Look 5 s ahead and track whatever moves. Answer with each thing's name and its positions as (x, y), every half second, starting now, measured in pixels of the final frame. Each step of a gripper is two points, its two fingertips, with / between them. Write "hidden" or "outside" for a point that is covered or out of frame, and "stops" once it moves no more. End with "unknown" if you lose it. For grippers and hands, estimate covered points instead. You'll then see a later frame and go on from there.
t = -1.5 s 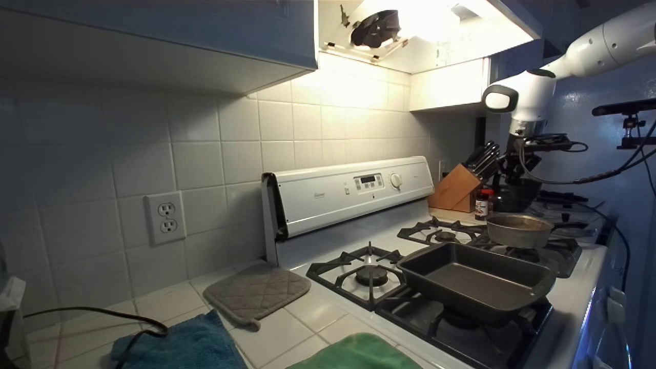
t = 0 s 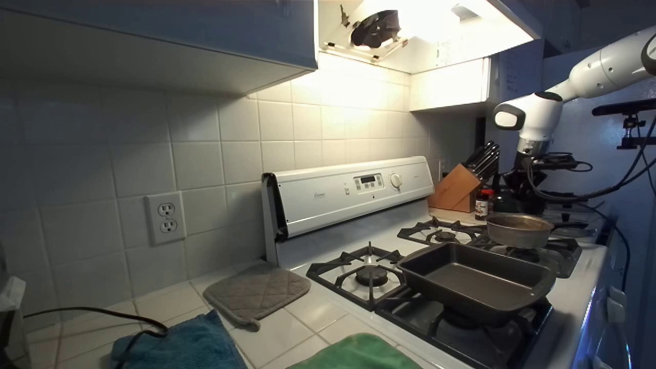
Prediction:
gripper: (523, 198)/(516, 199) (523, 205)/(516, 205) (524, 208)/(518, 208) (524, 212)/(518, 212) (522, 213)/(516, 213) (527, 209)/(509, 209) (535, 204)/(509, 205) (543, 198)/(516, 200) (553, 195)/(525, 198) (563, 190)/(533, 194) (582, 196)/(550, 199)

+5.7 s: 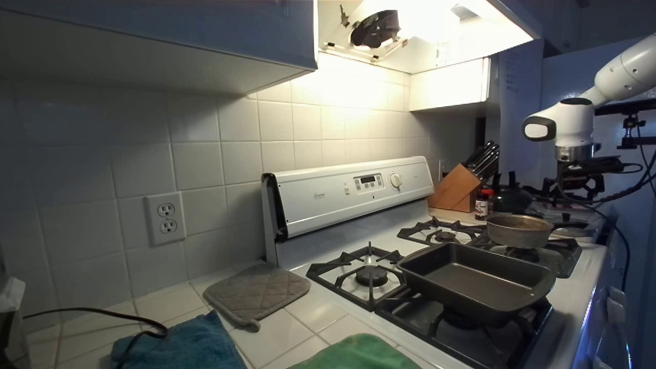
glass pot lid with black knob: (566, 225) (566, 225) (566, 225) (566, 225) (566, 225) (566, 225) (564, 225) (562, 223) (561, 219) (563, 215) (561, 208)
gripper: (590, 204)/(557, 207) (588, 208)/(556, 210) (589, 208)/(556, 210) (588, 212)/(556, 214) (584, 214)/(553, 216) (573, 217)/(558, 218) (570, 218)/(561, 218) (568, 215)/(559, 216) (568, 211)/(560, 211) (572, 207)/(563, 208) (570, 200)/(561, 201)

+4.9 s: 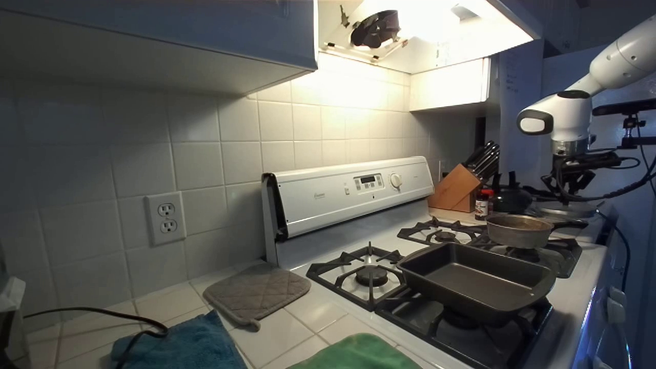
glass pot lid with black knob: (564, 209) (545, 200) (519, 194) (510, 201) (512, 205) (517, 209) (516, 212) (515, 215) (516, 216) stops
gripper: (572, 201)/(563, 201) (550, 192)/(542, 193) (524, 187)/(516, 187) (514, 192)/(507, 193) (515, 199)/(508, 201) (522, 200)/(515, 202) (522, 203)/(514, 204) (517, 205)/(510, 206) (521, 207)/(513, 208) (522, 207)/(514, 208) (527, 207)/(520, 208)

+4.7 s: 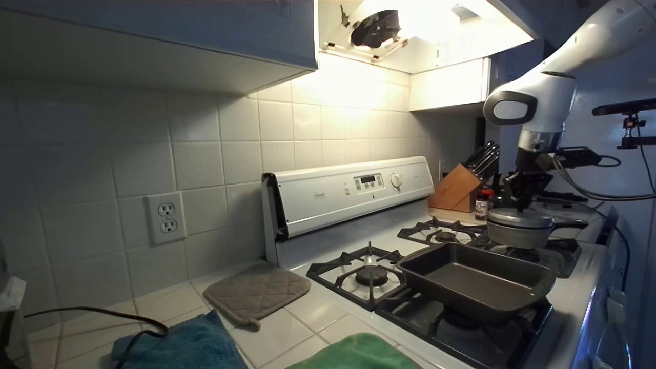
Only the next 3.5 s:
gripper: (524, 207)/(517, 208) (527, 207)/(519, 208) (526, 207)/(519, 208) (526, 207)/(518, 208) (524, 210)/(517, 211) (531, 208)/(510, 211) (531, 203)/(503, 206) (530, 201)/(503, 204)

